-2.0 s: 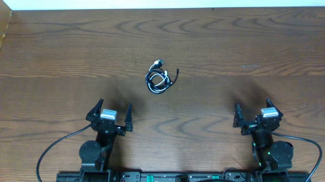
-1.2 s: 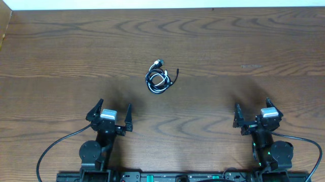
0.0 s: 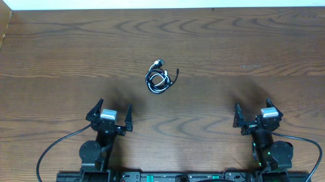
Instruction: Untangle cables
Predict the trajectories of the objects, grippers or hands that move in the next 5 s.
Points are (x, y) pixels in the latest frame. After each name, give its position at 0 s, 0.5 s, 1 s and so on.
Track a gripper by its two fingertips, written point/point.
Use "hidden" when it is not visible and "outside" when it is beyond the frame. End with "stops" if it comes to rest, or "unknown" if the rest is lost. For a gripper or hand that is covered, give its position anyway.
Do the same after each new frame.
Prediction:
black cable: (159, 79) (159, 79) (159, 79) (159, 79) (159, 79) (159, 79) (159, 79) (159, 79) (159, 79) (162, 79) (174, 81)
white cable: (157, 78) (157, 78) (157, 78) (157, 78) (157, 78) (157, 78) (157, 78) (157, 78) (157, 78) (160, 79) (172, 80)
robot's left gripper: (103, 100)/(130, 106) (103, 100)/(130, 106) (103, 100)/(130, 106) (104, 101)/(130, 105) (109, 99)/(133, 101) (110, 105)/(133, 105) (108, 93)/(132, 93) (111, 71)/(134, 66) (119, 76)/(141, 69) (135, 79)/(156, 82) (158, 87)/(161, 88)
robot's right gripper: (237, 104)/(264, 100) (237, 104)/(264, 100) (237, 104)/(264, 100) (242, 100)/(271, 98) (242, 99)/(269, 100) (231, 88)/(256, 88) (227, 82)/(251, 81) (226, 78)/(250, 77) stops

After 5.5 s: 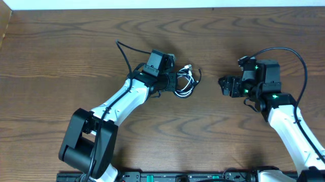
black cable: (186, 83) (197, 77) (201, 76) (201, 77) (199, 77) (184, 66) (185, 66) (189, 69) (188, 65) stops
white cable: (185, 81) (196, 75) (200, 76) (200, 77) (198, 76) (183, 67) (185, 67) (189, 68) stops
robot's left gripper: (174, 81)/(176, 81) (187, 78)/(189, 78) (189, 77)/(193, 76) (184, 76)/(195, 76) (191, 77)/(192, 77) (172, 68)/(172, 68) (185, 73)/(186, 72) (187, 73)/(187, 73) (184, 70)/(184, 69) (186, 72)/(187, 71) (184, 70)/(185, 70)
robot's right gripper: (219, 80)/(236, 80) (198, 82)/(213, 78) (205, 79)/(205, 79) (205, 78)/(205, 78) (201, 79)/(202, 79) (204, 75)/(221, 75) (200, 71)/(210, 71) (195, 74)/(202, 73) (194, 79)/(201, 78) (196, 77)/(204, 76) (196, 78)/(205, 78)

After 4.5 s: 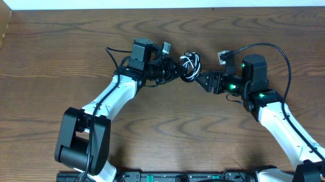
black cable: (190, 66) (189, 66) (191, 67) (201, 76) (206, 87) (208, 87) (209, 87) (210, 87) (214, 90) (207, 95) (200, 83)
white cable: (190, 66) (189, 66) (191, 67) (202, 75) (204, 88) (207, 88) (209, 88) (210, 88) (213, 92) (206, 94) (199, 81)
robot's left gripper: (186, 72)/(187, 71) (184, 70)/(185, 70) (185, 71)/(186, 71) (198, 78)/(198, 78) (180, 66)/(180, 66) (173, 76)/(175, 75) (160, 70)/(174, 74) (183, 74)/(196, 82) (196, 86)/(204, 92) (192, 83)/(192, 83) (194, 72)/(194, 72)
robot's right gripper: (196, 77)/(204, 76) (196, 78)/(205, 78) (196, 78)/(205, 77) (206, 80)/(206, 80) (233, 96)/(240, 98) (227, 84)/(237, 88) (221, 81)/(234, 84) (227, 87)/(241, 90) (231, 87)/(246, 90) (225, 84)/(240, 87) (205, 79)/(218, 76)

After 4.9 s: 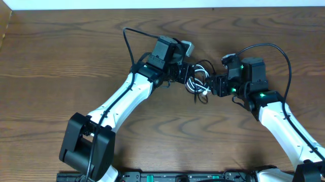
black cable: (200, 82) (204, 87) (203, 86) (197, 85) (193, 85) (193, 85) (193, 85) (197, 88) (191, 83) (190, 81) (199, 90)
white cable: (198, 80) (202, 85) (201, 85) (193, 85) (187, 85) (187, 85) (187, 85) (192, 87) (191, 83) (190, 82) (202, 94)
robot's left gripper: (193, 70)/(193, 70) (198, 75)/(198, 75) (195, 74)/(199, 75) (172, 77)/(183, 79) (170, 72)/(182, 74) (169, 71)/(181, 73) (173, 74)/(185, 77) (184, 79)/(185, 79) (186, 65)/(187, 65) (195, 70)/(196, 70) (207, 76)/(207, 76)
robot's right gripper: (207, 80)/(220, 77) (209, 80)/(222, 78) (212, 82)/(212, 82) (209, 71)/(209, 71) (202, 72)/(202, 72) (207, 78)/(212, 79) (209, 78)/(214, 78) (210, 77)/(216, 78) (215, 75)/(223, 76) (202, 76)/(210, 73) (218, 69)/(231, 70)

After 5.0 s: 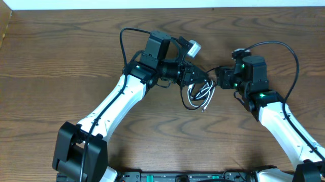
black cable: (199, 90) (205, 86) (205, 88) (202, 91) (201, 74) (203, 75) (204, 76) (205, 74) (204, 73) (202, 75) (196, 68)
white cable: (202, 94) (208, 89) (207, 89) (202, 93) (199, 78) (201, 77) (202, 79) (200, 78) (199, 78) (197, 79) (197, 71)
robot's left gripper: (207, 76)/(207, 76) (181, 57)/(185, 58) (176, 61)/(181, 62) (181, 65)/(186, 66) (180, 67)/(186, 68) (181, 67)/(187, 69) (191, 67)/(196, 70) (192, 67)/(198, 71) (198, 61)/(204, 65) (204, 59)/(205, 60) (195, 60)/(195, 60)
robot's right gripper: (218, 69)/(231, 70) (241, 80)/(241, 80) (223, 86)/(230, 88) (217, 94)/(221, 96) (206, 73)/(206, 73) (210, 66)/(210, 66) (210, 65)/(210, 65) (208, 63)/(208, 63) (207, 62)/(207, 62) (203, 68)/(204, 67) (225, 77)/(233, 80)

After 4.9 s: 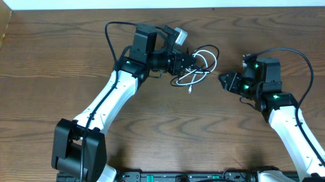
black cable: (196, 66) (194, 76) (187, 73) (199, 78) (205, 77) (205, 78) (204, 91) (191, 77) (191, 75) (201, 82) (211, 88)
white cable: (197, 70) (194, 78) (191, 72) (203, 79) (209, 76) (209, 79) (209, 95) (193, 78) (193, 74) (204, 77) (216, 81)
robot's left gripper: (195, 60)/(196, 60) (194, 62)/(194, 62) (183, 57)/(183, 57) (202, 69)/(203, 69) (209, 67)/(210, 68) (207, 68)/(208, 68) (196, 66)/(197, 67) (169, 57)/(170, 57) (183, 58)/(184, 58) (209, 69)/(210, 69) (184, 62)/(185, 63)
robot's right gripper: (221, 77)/(230, 80) (209, 75)/(215, 76) (212, 78)/(218, 83) (212, 78)/(218, 84) (213, 76)/(218, 83) (210, 74)/(213, 79) (227, 96)/(227, 96) (262, 97)/(263, 98) (215, 74)/(224, 76) (210, 79)/(220, 80) (243, 94)/(243, 94)

